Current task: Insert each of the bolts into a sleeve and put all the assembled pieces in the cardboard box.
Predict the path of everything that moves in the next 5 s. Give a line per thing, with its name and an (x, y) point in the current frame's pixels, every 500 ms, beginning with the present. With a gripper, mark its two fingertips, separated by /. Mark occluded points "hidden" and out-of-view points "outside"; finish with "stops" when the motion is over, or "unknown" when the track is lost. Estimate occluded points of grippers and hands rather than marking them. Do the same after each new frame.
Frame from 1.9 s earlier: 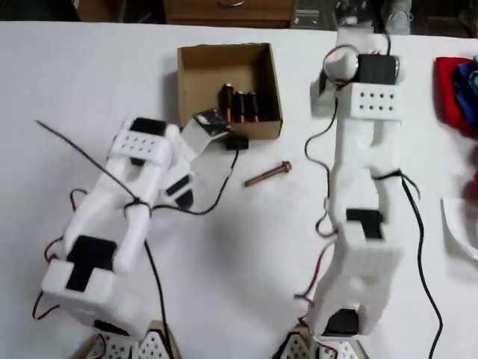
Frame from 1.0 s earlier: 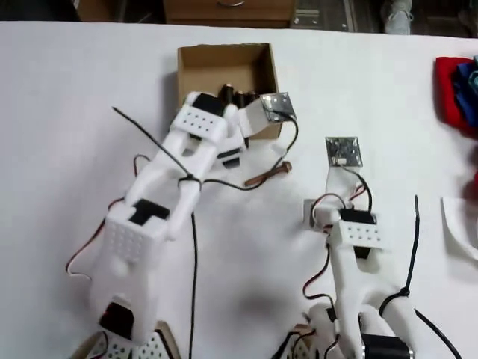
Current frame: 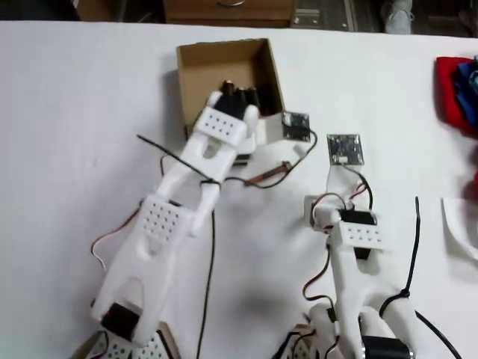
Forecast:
left gripper: (237, 143)/(238, 164) (231, 131)/(234, 150) (226, 119)/(230, 137) (207, 108)/(214, 124) (125, 159)/(141, 168) (85, 214)/(104, 215) (84, 227)/(102, 225) (86, 227)/(104, 225) stops
right gripper: (332, 206)/(314, 206) (332, 206)/(314, 206) (332, 206)/(314, 206) (321, 204)/(302, 207) (262, 174)/(246, 185) (236, 157)/(227, 175) (235, 158)/(229, 179) (235, 158)/(229, 178) (235, 158)/(229, 177) stops

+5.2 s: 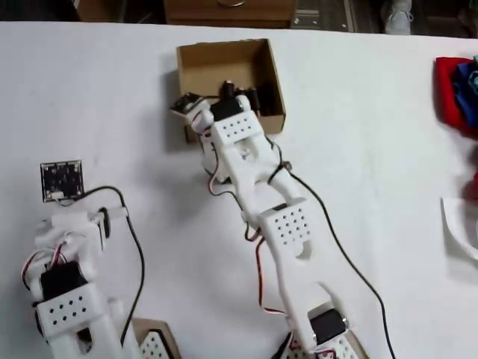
copper-coloured bolt: (268, 174) (268, 174) (268, 174) (268, 174) (268, 174) hidden hidden hidden hidden hidden (217, 127)
left gripper: (90, 226)/(108, 224) (131, 206)/(146, 213) (172, 186)/(185, 203) (213, 167)/(223, 192) (258, 156)/(271, 180) (269, 162)/(284, 184) (270, 163)/(286, 182) (270, 164)/(286, 179) (270, 168)/(276, 176) (245, 129)/(252, 134) (215, 117)/(224, 120)
right gripper: (232, 161)/(228, 173) (266, 176)/(260, 183) (300, 190)/(292, 194) (335, 205)/(323, 205) (347, 205)/(336, 202) (350, 205)/(338, 202) (350, 205)/(338, 202) (350, 205)/(338, 202) (350, 205)/(338, 202) (351, 203)/(340, 200) (350, 192)/(338, 189)

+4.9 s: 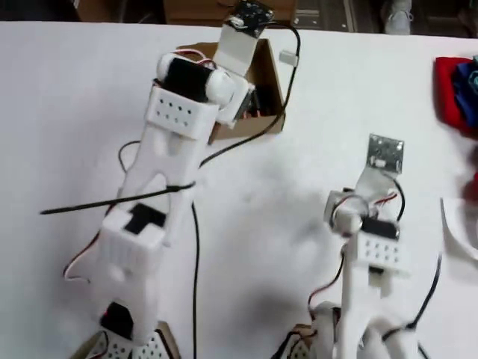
black sleeve: hidden (314, 184) (291, 186) (267, 192) (261, 194) (262, 195) (263, 195) (266, 191) (275, 180) (284, 170) (266, 146)
copper-coloured bolt: (220, 120) (205, 155) (208, 139) (222, 129) (247, 148) (252, 156) (256, 164) (263, 169) (274, 167) (284, 166) (266, 146)
left gripper: (219, 111)/(227, 114) (202, 141)/(211, 142) (204, 128)/(214, 128) (216, 122)/(228, 126) (241, 138)/(253, 143) (246, 147)/(258, 151) (250, 155)/(263, 160) (235, 161)/(249, 165) (190, 162)/(208, 165) (146, 163)/(167, 165) (132, 174)/(154, 175)
right gripper: (358, 194)/(346, 191) (320, 185)/(306, 184) (297, 185)/(282, 187) (273, 191)/(258, 194) (268, 193)/(254, 197) (269, 193)/(255, 197) (270, 193)/(255, 197) (274, 189)/(259, 193) (283, 179)/(268, 182) (292, 169)/(277, 171) (273, 145)/(259, 148)

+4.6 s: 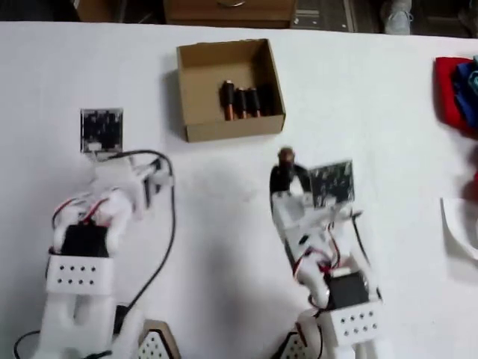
black sleeve: (286, 168) (261, 141) (235, 114) (210, 87) (212, 95) hidden (217, 102) stops
copper-coloured bolt: (286, 166) (261, 141) (236, 117) (211, 92) (213, 100) hidden (219, 109) stops
left gripper: (137, 164)/(159, 165) (131, 176)/(152, 178) (125, 189)/(145, 191) (119, 201)/(138, 204) (119, 201)/(138, 204) (119, 201)/(138, 204) (111, 184)/(131, 187) (104, 202)/(123, 205) (110, 221)/(129, 225) (119, 238)/(137, 242) (122, 245)/(140, 248)
right gripper: (294, 167)/(279, 169) (268, 140)/(254, 142) (243, 113)/(229, 116) (217, 87)/(205, 89) (219, 95)/(206, 97) (222, 97)/(205, 100) (251, 92)/(232, 94) (259, 117)/(238, 120) (280, 170)/(260, 171) (305, 229)/(288, 226) (315, 252)/(298, 248)

